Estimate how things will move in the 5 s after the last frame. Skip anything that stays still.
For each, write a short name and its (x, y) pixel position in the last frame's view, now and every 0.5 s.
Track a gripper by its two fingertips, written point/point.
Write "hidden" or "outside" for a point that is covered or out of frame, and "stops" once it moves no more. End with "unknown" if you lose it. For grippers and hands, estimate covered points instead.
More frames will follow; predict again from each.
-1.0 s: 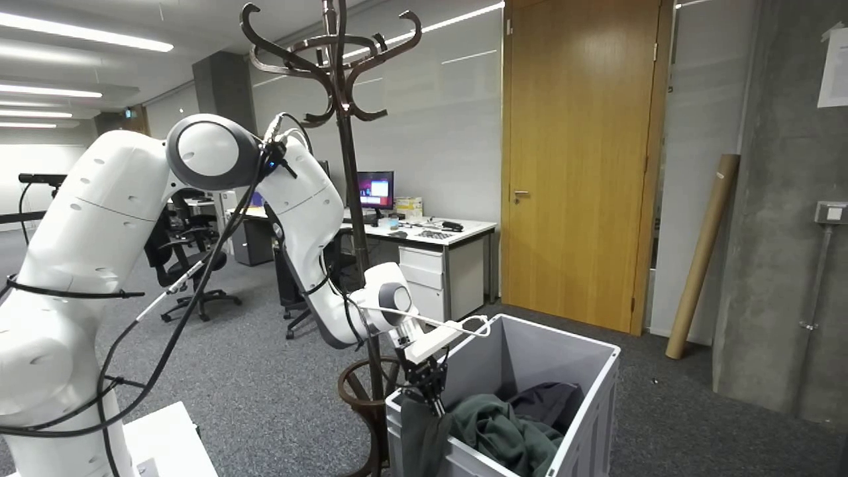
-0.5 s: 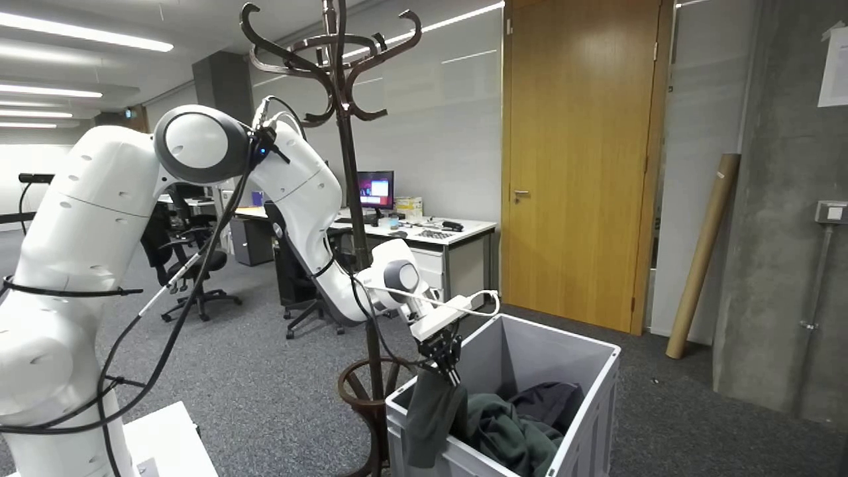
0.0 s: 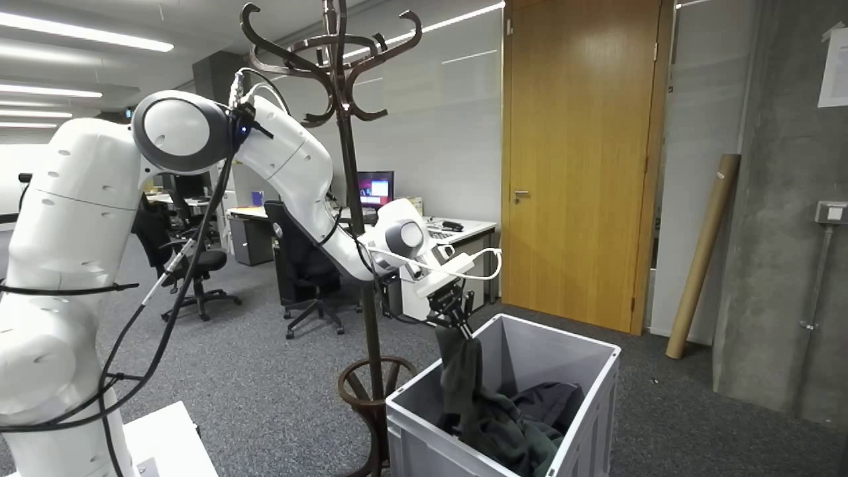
dark green garment: (490, 415) (495, 422) (500, 430) stops
gripper: (470, 337)/(469, 338) (479, 321)/(473, 325) (482, 314)/(458, 329) (479, 323)/(447, 342) (466, 340)/(428, 357) (443, 348)/(402, 362) (403, 351)/(367, 351) (387, 319)/(358, 316) (383, 308)/(355, 306) stops

